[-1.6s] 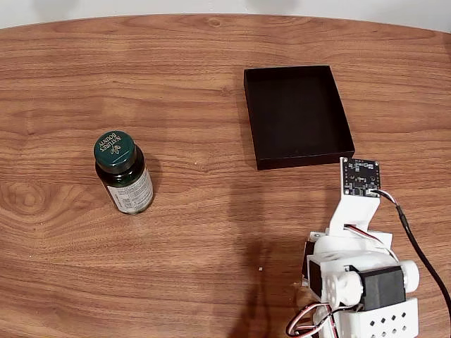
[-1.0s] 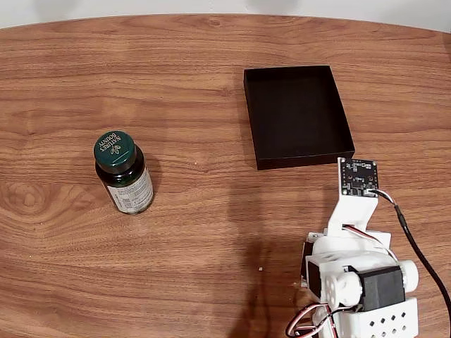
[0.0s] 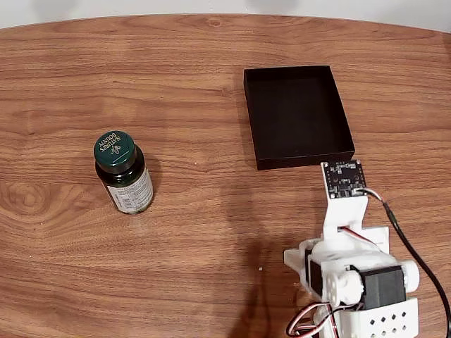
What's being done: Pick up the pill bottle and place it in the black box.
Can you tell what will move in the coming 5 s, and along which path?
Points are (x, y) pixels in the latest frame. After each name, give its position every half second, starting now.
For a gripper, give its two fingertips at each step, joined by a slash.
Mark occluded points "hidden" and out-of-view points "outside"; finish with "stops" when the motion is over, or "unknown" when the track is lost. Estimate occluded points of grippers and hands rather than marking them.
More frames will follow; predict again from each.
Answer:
gripper: (334, 161)/(332, 180) (325, 102)/(314, 120) (286, 90)/(269, 119) (256, 94)/(239, 124) (230, 98)/(211, 130) (179, 116)/(162, 145) (167, 128)/(150, 154) (157, 115)/(140, 141) (146, 105)/(131, 129) (150, 93)/(138, 113) (148, 99)/(139, 117)

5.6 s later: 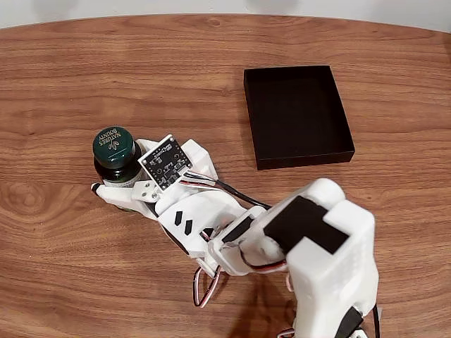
pill bottle with green cap: (122, 169) (119, 163) (113, 160) (152, 126) (203, 88) (258, 69) (313, 49) (310, 60) (307, 70) (301, 81) (295, 90)
gripper: (141, 105)/(133, 122) (137, 103)/(130, 119) (126, 105)/(120, 116) (157, 75)/(148, 85) (250, 42)/(236, 47) (338, 22)/(327, 23) (359, 22)/(349, 22) (357, 28)/(347, 30) (352, 38)/(342, 41) (347, 45)/(338, 50) (333, 52)/(324, 60)

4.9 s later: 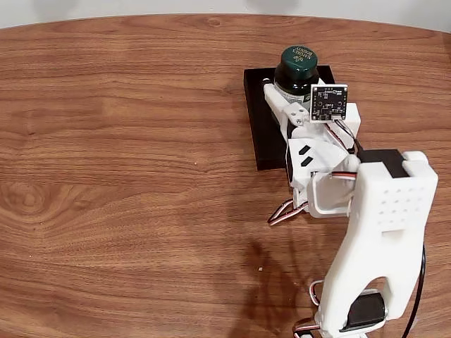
gripper: (334, 49)/(325, 56) (327, 53)/(316, 63) (326, 66)/(309, 82) (350, 69)/(323, 83) (371, 65)/(341, 77) (362, 62)/(339, 79) (362, 103)/(361, 119) (366, 152)/(366, 154) (366, 165)/(366, 165) (357, 165)/(357, 165) (357, 165)/(357, 165)

